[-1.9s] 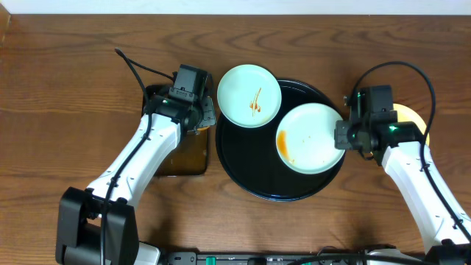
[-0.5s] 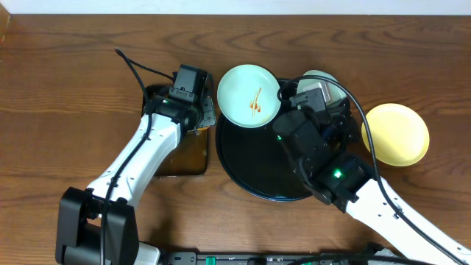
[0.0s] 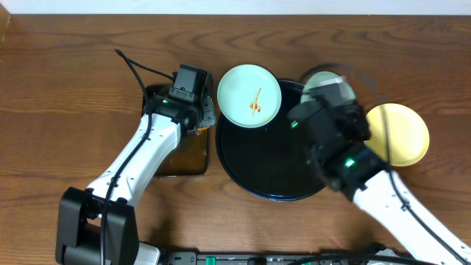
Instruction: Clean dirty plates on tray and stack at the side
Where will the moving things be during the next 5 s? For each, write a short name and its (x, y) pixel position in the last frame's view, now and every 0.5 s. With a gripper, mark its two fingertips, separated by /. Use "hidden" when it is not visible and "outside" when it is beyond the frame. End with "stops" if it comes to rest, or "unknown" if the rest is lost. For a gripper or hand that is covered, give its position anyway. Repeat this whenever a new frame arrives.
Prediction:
pale green plate with orange smear: (329, 107) (388, 114) (391, 121) (395, 128) (397, 132) stops
pale green plate with sauce streaks: (249, 96) (249, 96) (249, 96) (249, 96) (250, 97) (257, 114) (265, 139) (267, 145) stops
green and yellow sponge: (201, 116) (201, 116) (201, 116) (201, 116) (201, 116) (205, 114) (233, 117) (273, 137) (280, 145) (264, 135) (278, 145)
robot's left gripper: (199, 115)/(200, 114) (199, 115)/(200, 114) (199, 115)/(200, 114) (199, 115)/(200, 114) (199, 115)/(200, 114) (199, 115)/(200, 114) (230, 113)/(231, 113) (278, 138)/(279, 138) (283, 148)/(284, 148) (259, 132)/(261, 132) (284, 147)/(286, 146)
robot's right gripper: (356, 103)/(356, 103) (429, 121)/(429, 121) (409, 110)/(426, 120) (302, 97)/(319, 95) (274, 103)/(288, 102) (283, 110)/(283, 110) (297, 133)/(297, 133) (299, 139)/(299, 139) stops

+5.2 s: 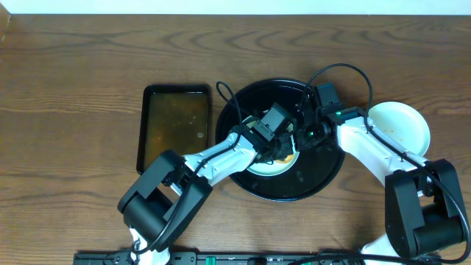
pale green plate with sauce streaks: (267, 144) (267, 144) (267, 144) (267, 144) (266, 144) (265, 144) (264, 144) (264, 144) (261, 144) (253, 146) (272, 130)
green and yellow sponge: (284, 149) (274, 144) (255, 135) (281, 150) (268, 144) (246, 134) (223, 124) (204, 121) (193, 120) stops
robot's left gripper: (283, 149)/(284, 149) (268, 141)/(270, 141) (249, 138)/(250, 138) (289, 154)/(290, 154) (286, 151)/(287, 151) (241, 133)/(243, 132) (217, 123)/(219, 123) (187, 118)/(190, 117) stops
robot's right gripper: (299, 141)/(299, 141) (299, 141)/(299, 141) (299, 142)/(299, 142) (299, 142)/(299, 142) (299, 142)/(299, 142) (299, 142)/(299, 142) (298, 143)/(300, 143) (290, 132)/(300, 131) (288, 129)/(290, 129) (281, 134)/(281, 134) (301, 114)/(301, 114)

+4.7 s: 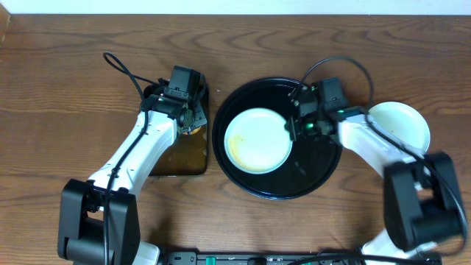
pale green plate with sauce streaks: (258, 141) (282, 123) (288, 127) (296, 112) (292, 105) (321, 101) (356, 102) (385, 112) (372, 103) (362, 93) (364, 97)
robot's right gripper: (287, 125)/(287, 125) (313, 108)/(313, 108) (315, 108)/(315, 108) (323, 96)/(323, 96) (307, 89)/(307, 89) (311, 88)/(311, 88) (394, 95)/(394, 95) (423, 115)/(427, 116) (400, 114)/(408, 116) (380, 101)/(380, 101) (376, 115)/(376, 115)

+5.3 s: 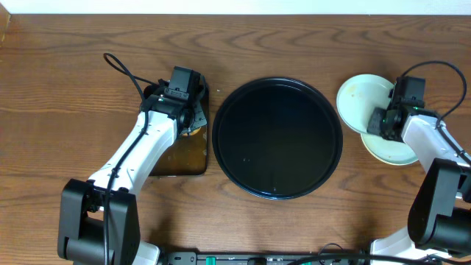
pale green plate with sauce streaks: (369, 105) (382, 118) (395, 132) stops
green and yellow sponge: (193, 120) (192, 120) (191, 121) (183, 125) (178, 125) stops
robot's left gripper: (186, 121)/(188, 120) (186, 121)/(188, 120) (186, 120)/(188, 120) (183, 125)/(185, 125) (163, 130)/(179, 127) (160, 111)/(181, 107) (147, 146)/(176, 141) (131, 161)/(164, 156) (128, 170)/(161, 165) stops
robot's right gripper: (384, 130)/(384, 130) (405, 153)/(405, 153) (365, 120)/(376, 124) (343, 124)/(354, 126) (343, 124)/(354, 126) (338, 119)/(359, 121) (337, 131)/(374, 132) (350, 141)/(392, 142) (354, 143)/(398, 143) (357, 135)/(401, 135) (354, 137)/(401, 132)

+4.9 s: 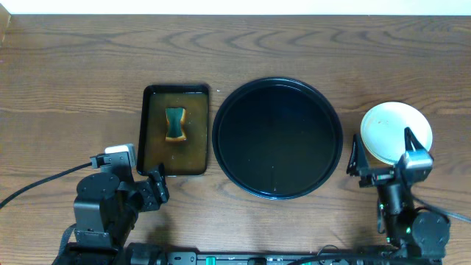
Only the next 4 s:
robot's left gripper: (128, 171)/(161, 165) (128, 171)/(161, 166) (128, 171)/(161, 166) (128, 171)/(161, 166) (124, 173)/(154, 165) (124, 151)/(154, 146) (130, 154)/(158, 149) stops
robot's right gripper: (356, 134)/(403, 129) (346, 150)/(387, 149) stops

